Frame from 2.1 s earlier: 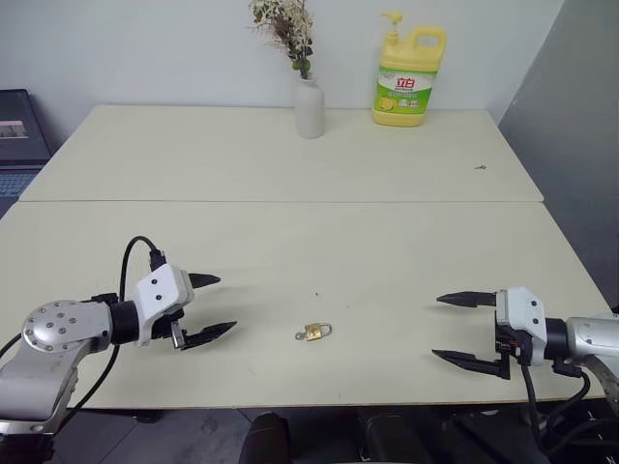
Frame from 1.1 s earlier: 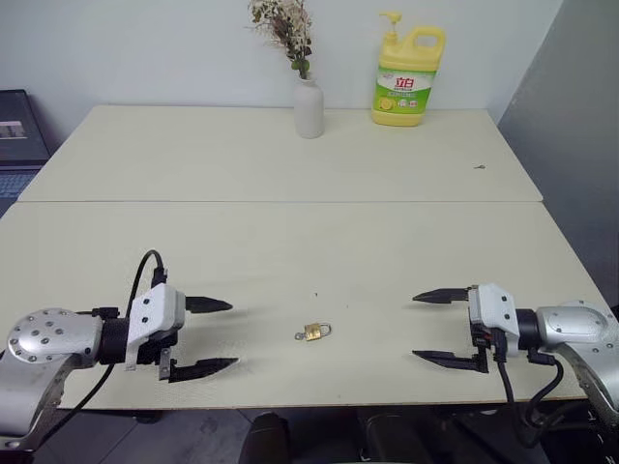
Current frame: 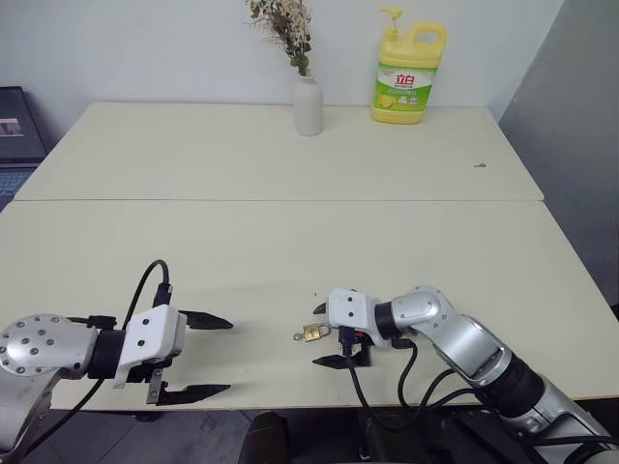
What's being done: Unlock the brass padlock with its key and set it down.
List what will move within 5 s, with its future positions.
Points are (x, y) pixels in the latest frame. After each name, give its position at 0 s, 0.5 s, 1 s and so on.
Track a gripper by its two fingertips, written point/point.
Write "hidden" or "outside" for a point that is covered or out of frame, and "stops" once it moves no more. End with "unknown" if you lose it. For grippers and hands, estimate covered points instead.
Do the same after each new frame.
brass padlock: (316, 332) (320, 324) (325, 315) (357, 270) (369, 235) (361, 231) (354, 234) (352, 233) (352, 233) (351, 236) (351, 238)
small silver key: (301, 335) (306, 327) (311, 317) (341, 270) (352, 234) (343, 231) (335, 235) (335, 234) (334, 234) (333, 237) (333, 239)
left gripper: (234, 326)/(231, 386) (237, 318)/(237, 376) (242, 309)/(244, 364) (268, 266)/(277, 313) (295, 230)/(305, 272) (313, 215)/(324, 255) (328, 219)/(336, 249) (340, 233)/(340, 238) (339, 233)/(340, 240) (334, 235)/(338, 249) (335, 233)/(338, 245)
right gripper: (312, 312)/(311, 362) (314, 311)/(314, 344) (318, 309)/(319, 323) (351, 262)/(351, 278) (364, 225)/(363, 243) (356, 220)/(355, 239) (348, 223)/(347, 242) (345, 221)/(345, 241) (345, 222)/(345, 241) (344, 225)/(343, 245) (345, 228)/(344, 247)

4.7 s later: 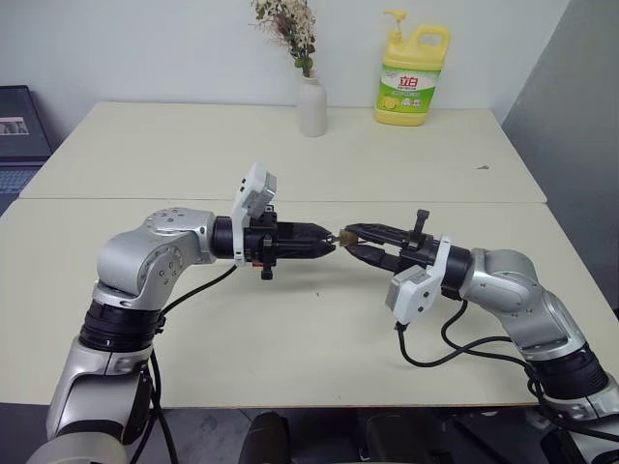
right gripper: (344, 227)/(344, 246) (345, 228)/(344, 247) (345, 228)/(344, 248) (342, 231)/(341, 251) (340, 232)/(339, 252) (340, 231)/(339, 252) (340, 230)/(339, 251) (339, 230)/(339, 251) (343, 229)/(342, 252) (360, 225)/(356, 254) (377, 221)/(371, 255)

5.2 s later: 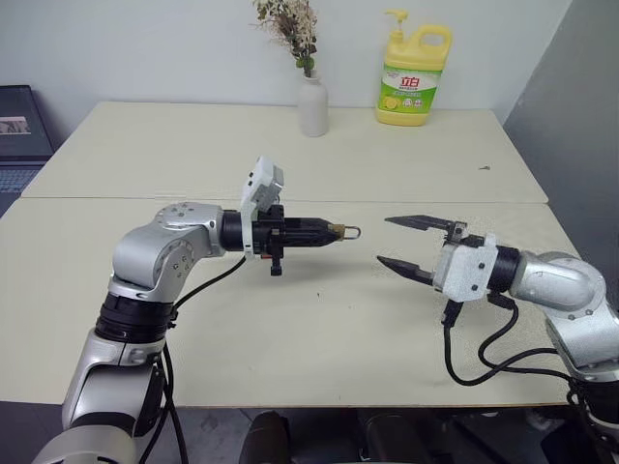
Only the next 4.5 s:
brass padlock: (341, 232) (346, 233) (344, 241) (346, 247) (345, 246) (339, 246) (339, 251) (329, 285) (323, 293) (315, 293)
left gripper: (337, 228)/(340, 236) (341, 228)/(345, 237) (340, 236)/(344, 245) (341, 240)/(346, 250) (340, 237)/(345, 247) (335, 238)/(340, 247) (334, 244)/(339, 253) (326, 279)/(332, 285) (319, 286)/(327, 296) (307, 275)/(322, 303)
right gripper: (384, 219)/(376, 256) (355, 234)/(354, 238) (358, 232)/(358, 236) (355, 245)/(355, 248) (355, 247)/(355, 251) (394, 247)/(391, 272) (390, 241)/(384, 303) (381, 264)/(380, 323) (378, 272)/(379, 329) (377, 273)/(378, 331)

